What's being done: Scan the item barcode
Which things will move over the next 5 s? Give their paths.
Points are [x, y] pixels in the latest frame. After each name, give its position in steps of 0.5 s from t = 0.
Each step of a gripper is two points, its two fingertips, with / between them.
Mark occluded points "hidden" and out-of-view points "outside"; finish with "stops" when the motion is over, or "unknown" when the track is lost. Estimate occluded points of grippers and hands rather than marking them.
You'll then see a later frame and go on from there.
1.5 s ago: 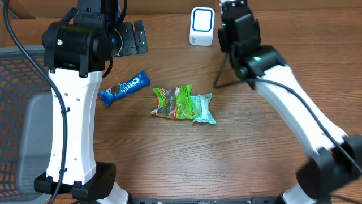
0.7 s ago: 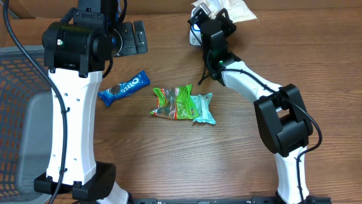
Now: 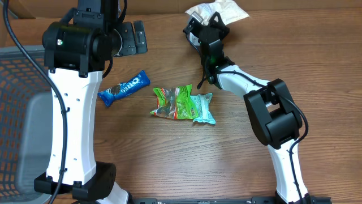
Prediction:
beige and brown snack pouch: [218, 12] [221, 11] [224, 10] [230, 11] [245, 29] [275, 74] [293, 82] [310, 86] [300, 78] [291, 73] [289, 72]
robot's right gripper: [216, 19]/[217, 17] [215, 22]/[216, 21] [219, 16]/[220, 14] [225, 19]/[227, 17] [258, 51]/[261, 50] [290, 77]/[292, 78] [304, 78]/[305, 80] [327, 81]/[331, 90] [314, 68]/[319, 81] [316, 61]/[323, 73] [238, 82]/[253, 87]

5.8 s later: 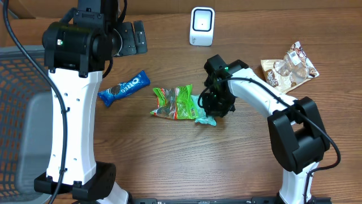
light teal packet: [204, 109] [225, 105] [226, 104] [225, 104] [222, 104] [219, 103] [215, 104] [211, 104] [210, 105] hidden hidden
robot's right gripper: [210, 119]/[212, 119] [236, 107]/[236, 107] [224, 85]/[235, 82] [232, 95]/[241, 94] [232, 104]/[239, 104] [229, 103]/[237, 104] [223, 104]/[231, 107] [214, 101]/[223, 105] [213, 106]/[213, 107] [248, 97]/[248, 97] [236, 107]/[240, 105]

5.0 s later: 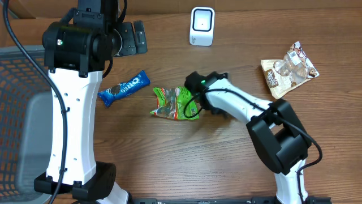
robot's right gripper: [236, 107]/[240, 105] [200, 115]/[216, 109] [234, 93]/[234, 93] [229, 108]/[229, 108] [226, 110]/[226, 110] [226, 108]/[233, 108] [232, 106]/[246, 108] [208, 123]/[219, 121] [227, 120]/[239, 117] [241, 96]/[257, 97] [231, 106]/[247, 108]

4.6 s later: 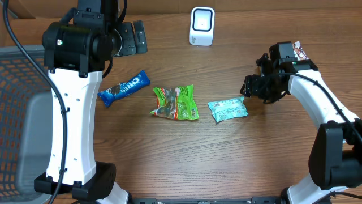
light teal packet: [228, 109] [228, 109] [222, 111] [219, 93] [224, 66] [228, 47] [211, 13] [214, 14] [210, 13] [213, 13] [217, 14]
robot's right gripper: [241, 96]/[258, 97] [231, 106]/[245, 109] [229, 112]/[229, 112] [226, 94]/[227, 94] [236, 72]/[237, 72] [237, 49]/[237, 49] [217, 15]/[217, 15] [216, 14]/[216, 14] [211, 13]/[211, 13] [213, 15]/[213, 15] [218, 14]/[218, 14]

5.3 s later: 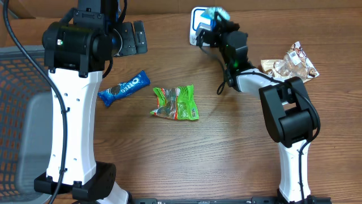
light teal packet: [215, 15] [202, 23] [183, 75] [287, 58] [289, 74] [297, 83] [305, 93] [308, 96] stops
green snack bag: [175, 103] [175, 103] [175, 103] [175, 103] [175, 103] [175, 103] [175, 103] [175, 103] [175, 103] [179, 110] [185, 120]
robot's right gripper: [214, 18]/[214, 18] [203, 22]/[203, 22] [198, 73]/[198, 72] [299, 64]/[299, 64] [299, 72]/[304, 77] [315, 39]/[329, 51] [234, 63]/[255, 67] [181, 100]/[200, 104] [163, 104]/[172, 103] [168, 108]/[171, 108] [175, 125]/[181, 125]

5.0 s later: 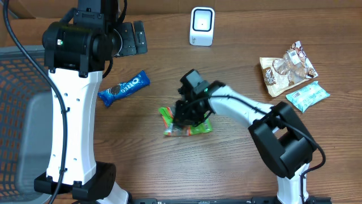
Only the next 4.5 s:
green snack bag: [185, 120] [190, 118] [193, 116] [193, 116] [194, 115] [196, 112] [199, 109] [200, 108] [200, 107] [199, 101]
robot's right gripper: [175, 125]/[181, 125] [205, 97]/[210, 95] [204, 101]/[218, 98] [206, 114]/[219, 110] [209, 116]/[209, 116] [208, 96]/[208, 96] [202, 100]/[219, 96] [197, 102]/[214, 92] [202, 107]/[210, 99] [206, 105]/[206, 105]

